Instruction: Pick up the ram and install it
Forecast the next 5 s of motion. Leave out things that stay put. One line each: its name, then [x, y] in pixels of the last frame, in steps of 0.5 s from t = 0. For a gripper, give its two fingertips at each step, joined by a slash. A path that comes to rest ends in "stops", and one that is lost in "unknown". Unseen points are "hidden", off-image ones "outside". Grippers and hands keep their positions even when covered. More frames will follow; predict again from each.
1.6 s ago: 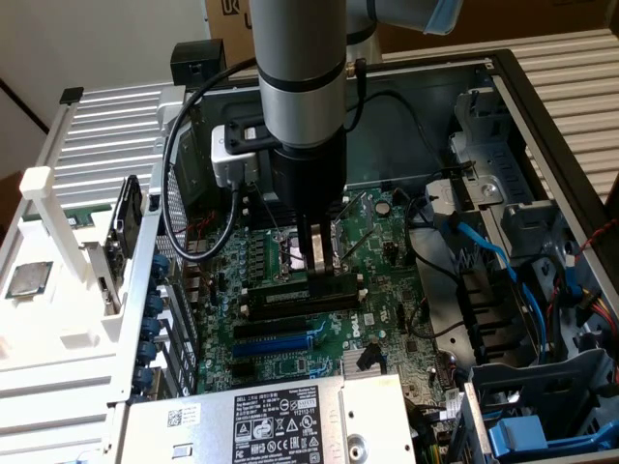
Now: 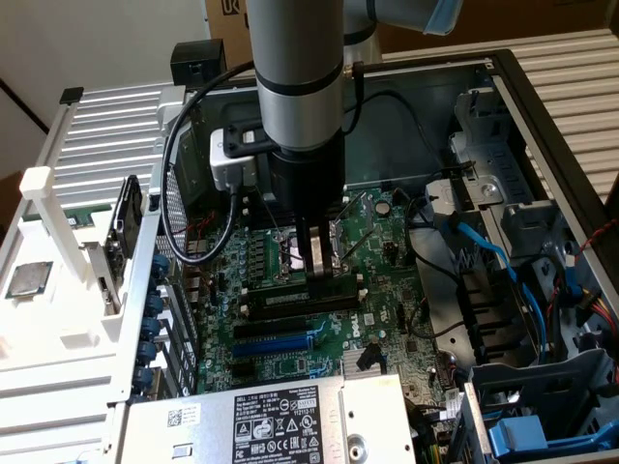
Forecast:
black robot gripper: [317, 297]/[316, 292] [317, 298]/[316, 293] [317, 299]/[316, 294] [317, 299]/[316, 294] [317, 300]/[316, 293] [318, 301]/[316, 290] [318, 303]/[316, 289] [318, 303]/[316, 289] [318, 302]/[316, 289] [318, 299]/[316, 285] [316, 291]/[314, 277]

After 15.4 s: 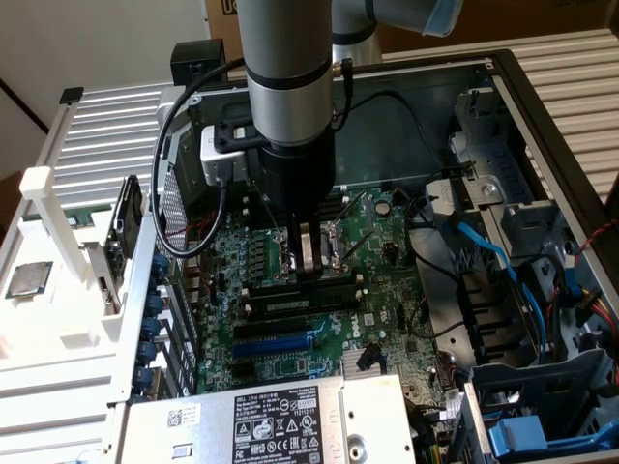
black robot gripper: [308, 292]/[307, 287] [307, 287]/[306, 282] [307, 282]/[306, 277] [306, 276]/[305, 272] stops

